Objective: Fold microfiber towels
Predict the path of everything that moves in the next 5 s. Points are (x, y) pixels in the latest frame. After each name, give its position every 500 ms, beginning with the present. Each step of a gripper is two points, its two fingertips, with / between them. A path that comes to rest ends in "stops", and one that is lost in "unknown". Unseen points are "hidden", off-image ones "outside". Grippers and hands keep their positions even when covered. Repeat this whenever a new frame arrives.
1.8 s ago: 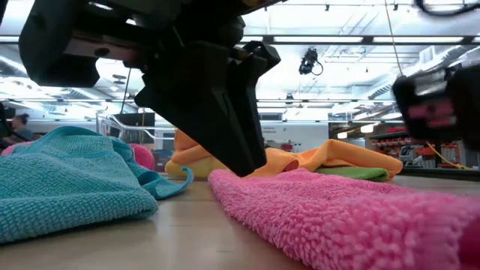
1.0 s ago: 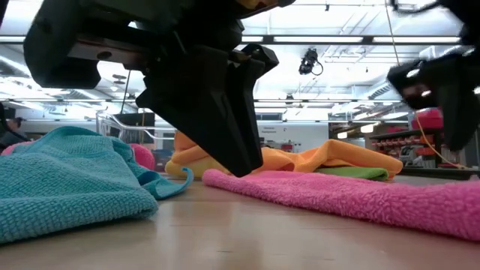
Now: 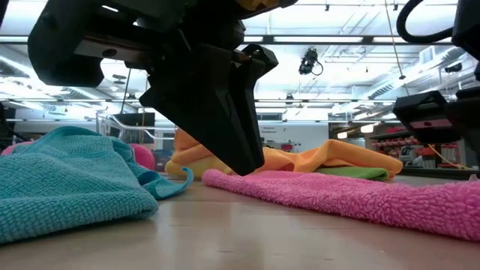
pink microfiber towel: (367, 200) (367, 197) (371, 197) (374, 200) (382, 177) (357, 168) (330, 171) (321, 171) (319, 176) (320, 180) (321, 180)
robot's left gripper: (256, 168)/(247, 173) (250, 170)/(240, 175) (264, 164)/(257, 169) (265, 165)/(259, 169) (227, 161)/(219, 168) (214, 165)/(206, 171) (215, 165)/(208, 171) (215, 165)/(209, 170) (215, 166)/(209, 170) (216, 165)/(211, 169) (271, 151)/(269, 155)
robot's right gripper: outside outside outside outside (407, 85)/(406, 85) (318, 138)/(317, 138) (294, 139)/(294, 138) (289, 149)/(288, 148) (297, 158)/(293, 157) (314, 124)/(303, 129) (381, 156)/(359, 159)

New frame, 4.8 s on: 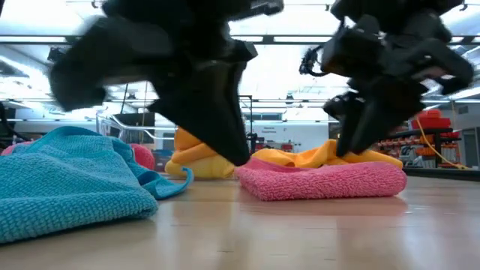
pink microfiber towel: (320, 180) (323, 181) (326, 182) (330, 182) (332, 182) (332, 182) (332, 182) (343, 181) (371, 179) (398, 177) (405, 178)
robot's left gripper: (246, 160)/(244, 163) (284, 156)/(286, 162) (285, 173)/(286, 179) (300, 163)/(299, 171) (302, 163)/(300, 172) (285, 171)/(285, 179) (285, 171)/(285, 179) (291, 173)/(289, 181) (292, 175)/(290, 181) (332, 192)/(333, 197) (330, 194)/(330, 198)
robot's right gripper: (357, 153)/(341, 157) (352, 142)/(334, 143) (351, 181)/(340, 179) (368, 176)/(351, 173) (392, 143)/(348, 141) (356, 199)/(318, 172) (347, 209)/(328, 191) (381, 199)/(379, 199) (454, 146)/(450, 146) (473, 174)/(468, 174) (468, 138)/(463, 139)

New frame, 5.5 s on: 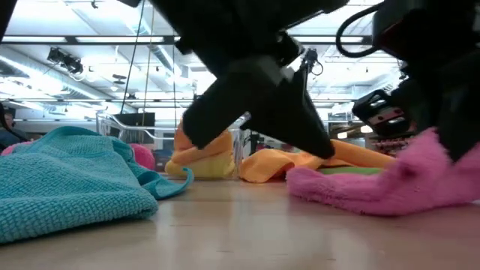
pink microfiber towel: (397, 180) (395, 176) (394, 172) (391, 165) (382, 163) (364, 168) (356, 171) (353, 172) stops
robot's left gripper: (327, 156)/(327, 158) (341, 186)/(341, 187) (320, 135)/(321, 136) (314, 178)/(315, 179) (305, 191)/(305, 192) (302, 193)/(303, 194) stops
robot's right gripper: (434, 163)/(430, 164) (424, 161)/(421, 162) (416, 155)/(413, 156) (406, 141)/(403, 143) (370, 153)/(368, 154) (335, 161)/(334, 162) (334, 176)/(331, 178) (317, 164)/(308, 166) (303, 119)/(293, 126) (334, 117)/(310, 123) (317, 173)/(296, 170)

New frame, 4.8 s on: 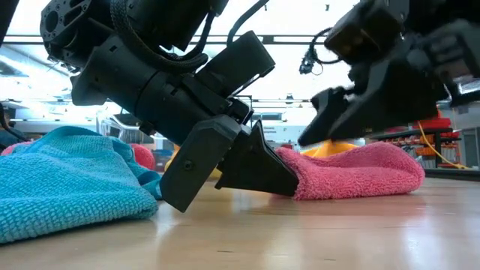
pink microfiber towel: (353, 173) (351, 175) (350, 177) (349, 178) (348, 178) (347, 178) (347, 178) (347, 178) (338, 176) (330, 175) (321, 174)
robot's left gripper: (301, 194)/(302, 196) (301, 195)/(302, 196) (293, 172)/(294, 178) (312, 148)/(318, 152) (298, 179)/(305, 187) (293, 180)/(303, 193) (289, 185)/(299, 200) (286, 188)/(296, 204) (274, 188)/(283, 201) (268, 192)/(277, 204) (269, 192)/(276, 204)
robot's right gripper: (330, 141)/(300, 146) (316, 170)/(294, 170) (324, 194)/(300, 190) (325, 194)/(301, 190) (325, 190)/(301, 187) (337, 188)/(314, 180) (363, 182)/(341, 178) (418, 164)/(397, 163) (384, 116)/(347, 111) (336, 195)/(300, 162) (346, 191)/(316, 154)

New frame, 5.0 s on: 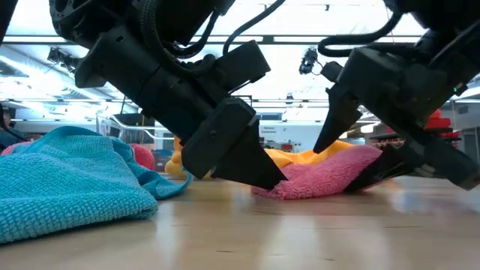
pink microfiber towel: (321, 174) (318, 174) (315, 175) (324, 158) (314, 150) (311, 142) (288, 130) (246, 121) (202, 113) (165, 107) (158, 112)
robot's left gripper: (269, 192)/(276, 204) (269, 192)/(277, 204) (268, 177)/(272, 189) (296, 114)/(308, 123) (298, 127)/(318, 138) (304, 135)/(313, 143) (275, 132)/(275, 132) (221, 71)/(220, 71) (186, 82)/(186, 83) (159, 100)/(159, 101) (153, 107)/(153, 108)
robot's right gripper: (346, 191)/(316, 154) (341, 199)/(312, 163) (333, 193)/(325, 184) (341, 161)/(338, 159) (323, 151)/(321, 150) (323, 141)/(321, 140) (373, 117)/(356, 118) (410, 105)/(392, 108) (398, 100)/(383, 104) (394, 99)/(379, 102) (387, 99)/(374, 102)

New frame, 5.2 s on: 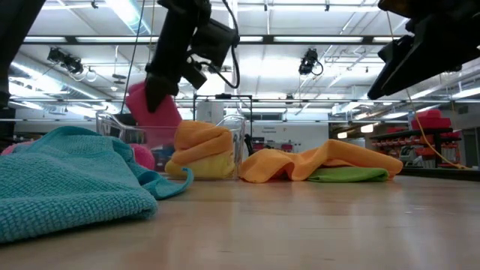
pink microfiber towel: (155, 114) (151, 126) (151, 135) (150, 145) (151, 150) (152, 154) (153, 157) (154, 161) stops
clear plastic bin: (170, 148) (170, 148) (173, 148) (175, 148) (178, 148) stops
folded yellow towel: (201, 167) (201, 167) (204, 167) (206, 167) (209, 167) stops
robot's left gripper: (150, 110)/(150, 111) (144, 132)/(143, 134) (142, 140)/(142, 141) (147, 145)/(146, 146) (152, 139)/(146, 144) (161, 111)/(157, 117) (160, 157)/(156, 160) (172, 130)/(169, 131) (197, 125)/(189, 124) (198, 174)/(179, 181) (197, 175)/(179, 181)
robot's right gripper: (385, 94)/(371, 98) (385, 93)/(371, 97) (388, 91)/(374, 96) (390, 89)/(375, 94) (390, 89)/(375, 94) (389, 87)/(373, 93) (387, 86)/(372, 92) stops

